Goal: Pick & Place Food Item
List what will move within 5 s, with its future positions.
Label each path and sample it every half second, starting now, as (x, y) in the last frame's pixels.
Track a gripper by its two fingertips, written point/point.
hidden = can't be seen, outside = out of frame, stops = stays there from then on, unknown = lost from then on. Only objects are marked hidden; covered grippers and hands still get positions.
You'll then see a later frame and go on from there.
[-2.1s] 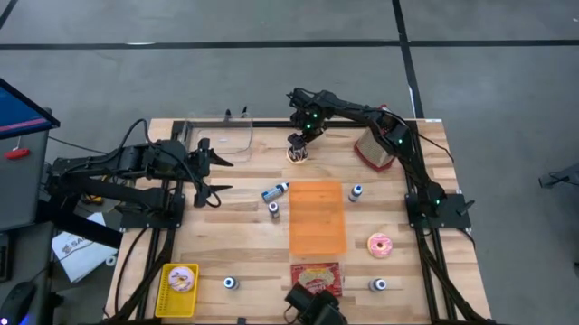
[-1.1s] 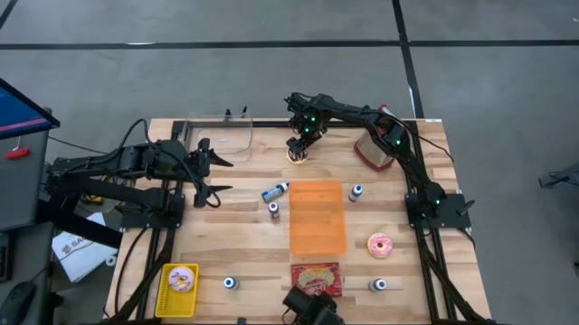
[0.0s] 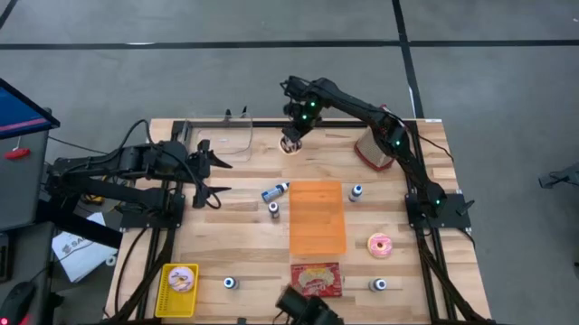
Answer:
chocolate striped donut: (290, 144) (282, 165) (279, 190) (276, 215) (275, 206) (280, 200) hidden hidden hidden hidden hidden
robot's left gripper: (233, 168)/(232, 188) (249, 191)/(249, 209) (260, 210)/(264, 223) (261, 216)/(264, 229) (228, 174)/(242, 192) (231, 181)/(238, 196) (244, 190)/(250, 204) (254, 191)/(261, 204) (259, 190)/(266, 202) (261, 194)/(264, 199) (262, 197)/(263, 199)
robot's right gripper: (293, 142)/(295, 140) (285, 164)/(286, 162) (284, 194)/(284, 192) (277, 211)/(278, 208) (277, 198)/(277, 194) (272, 187)/(272, 182) (271, 196)/(270, 191) (266, 192)/(265, 187) (265, 192)/(264, 187) (265, 193)/(264, 188) (266, 199)/(264, 186)

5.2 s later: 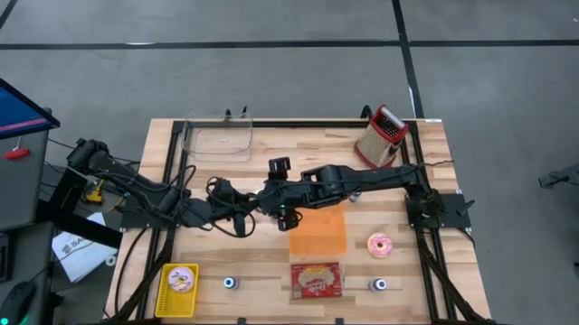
chocolate striped donut: hidden hidden hidden (188, 260) hidden hidden hidden (181, 294) (181, 298) hidden (179, 286)
robot's left gripper: (262, 197)/(263, 200) (237, 192)/(238, 194) (209, 227)/(209, 228) (189, 257)/(189, 259) (177, 285)/(177, 287) (177, 289)/(177, 293) (178, 285)/(178, 297) (171, 294)/(171, 301) (172, 299)/(173, 310) (175, 306)/(175, 320) (172, 296)/(172, 298)
robot's right gripper: (268, 200)/(266, 182) (285, 196)/(286, 175) (292, 208)/(293, 187) (295, 216)/(295, 195) (295, 222)/(295, 200) (292, 223)/(293, 201) (291, 222)/(293, 200) (290, 223)/(292, 201) (288, 223)/(290, 201) (285, 221)/(287, 199) (284, 223)/(285, 200)

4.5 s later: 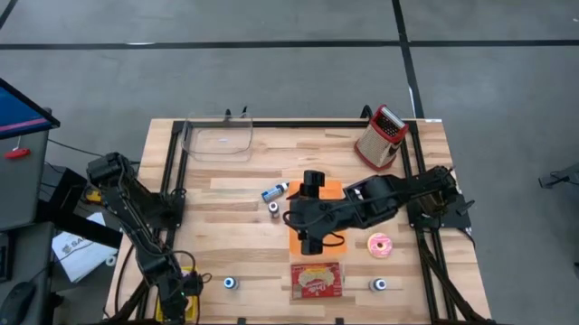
yellow plastic basket: (178, 293) (179, 284) (181, 285) (182, 285) stops
robot's left gripper: (175, 306)/(175, 320) (172, 296)/(172, 298) (172, 294)/(172, 297) (180, 303)/(179, 306) (182, 290)/(182, 297) (178, 262)/(179, 273) (177, 260)/(178, 271) (200, 269)/(199, 279) (236, 240)/(237, 251) (239, 206)/(242, 219) (229, 195)/(232, 207)
robot's right gripper: (285, 221)/(287, 199) (284, 223)/(285, 200) (284, 226)/(284, 203) (284, 226)/(284, 204) (284, 226)/(284, 204) (284, 228)/(284, 206) (284, 229)/(284, 206) (286, 225)/(285, 203) (310, 209)/(310, 189) (311, 191)/(315, 171) (355, 210)/(361, 195)

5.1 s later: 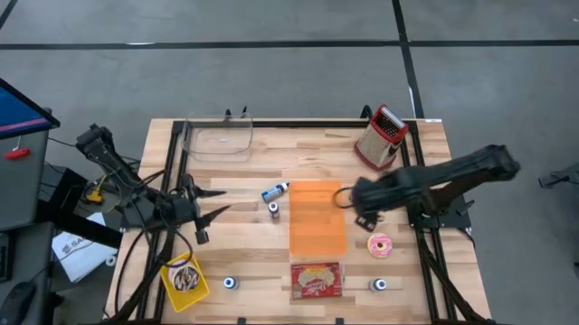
pink frosted donut: (380, 245) (380, 245) (380, 245) (379, 245) (379, 246) (378, 246) (378, 246) (377, 245) (375, 243) (371, 243) (356, 226)
robot's left gripper: (227, 194)/(230, 206) (227, 201)/(229, 215) (235, 203)/(237, 217) (240, 200)/(241, 214) (243, 194)/(245, 208) (244, 194)/(246, 208) (244, 194)/(246, 208) (244, 194)/(246, 208) (244, 194)/(246, 208) (244, 195)/(246, 208) (254, 184)/(256, 197)
robot's right gripper: (362, 211)/(371, 197) (393, 221)/(405, 210) (386, 230)/(397, 220) (386, 241)/(394, 229) (381, 241)/(388, 229) (379, 245)/(387, 234) (380, 247)/(388, 236) (379, 248)/(387, 236) (376, 243)/(383, 234) (373, 240)/(378, 234) (356, 222)/(359, 215)

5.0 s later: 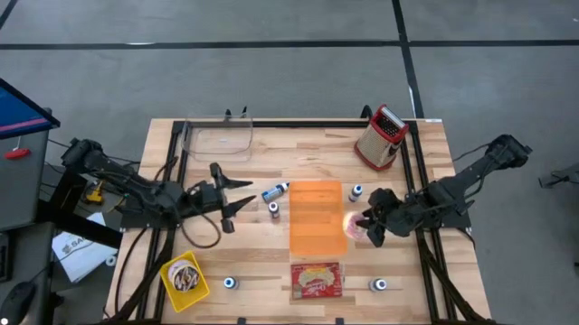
pink frosted donut: (356, 226) (331, 216) (310, 210) (297, 202) (294, 196) (291, 190) (289, 188) (288, 188) (282, 187) (276, 187) (242, 211)
robot's left gripper: (254, 184)/(256, 197) (265, 175)/(272, 186) (268, 183)/(277, 202) (274, 188)/(282, 208) (271, 179)/(281, 199) (277, 178)/(286, 199) (280, 178)/(289, 198) (283, 181)/(289, 195) (285, 185)/(288, 192) (279, 184)/(281, 187) (240, 207)/(241, 209)
robot's right gripper: (356, 222)/(359, 215) (331, 212)/(335, 202) (308, 209)/(312, 198) (294, 200)/(297, 189) (296, 188)/(299, 178) (294, 186)/(297, 176) (291, 187)/(294, 177) (289, 189)/(292, 179) (290, 191)/(292, 181) (299, 196)/(301, 185) (325, 205)/(330, 190)

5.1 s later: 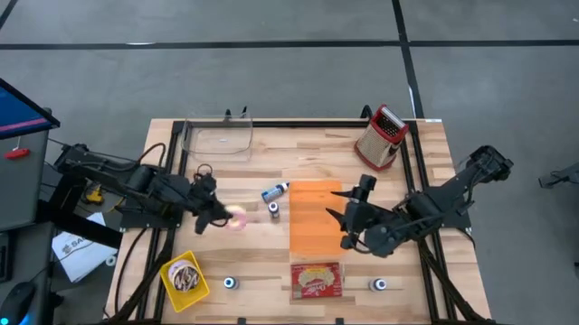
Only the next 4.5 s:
pink frosted donut: (233, 218) (205, 255) (183, 285) (187, 287) (189, 289) (188, 291) (188, 291) (189, 291) (189, 290) (185, 293)
robot's left gripper: (233, 214)/(233, 217) (196, 254)/(196, 256) (184, 284)/(185, 286) (190, 284)/(191, 286) (189, 285)/(190, 286) (190, 284)/(192, 290) (187, 281)/(190, 295) (203, 266)/(206, 275) (213, 277)/(213, 277) (207, 287)/(207, 287)

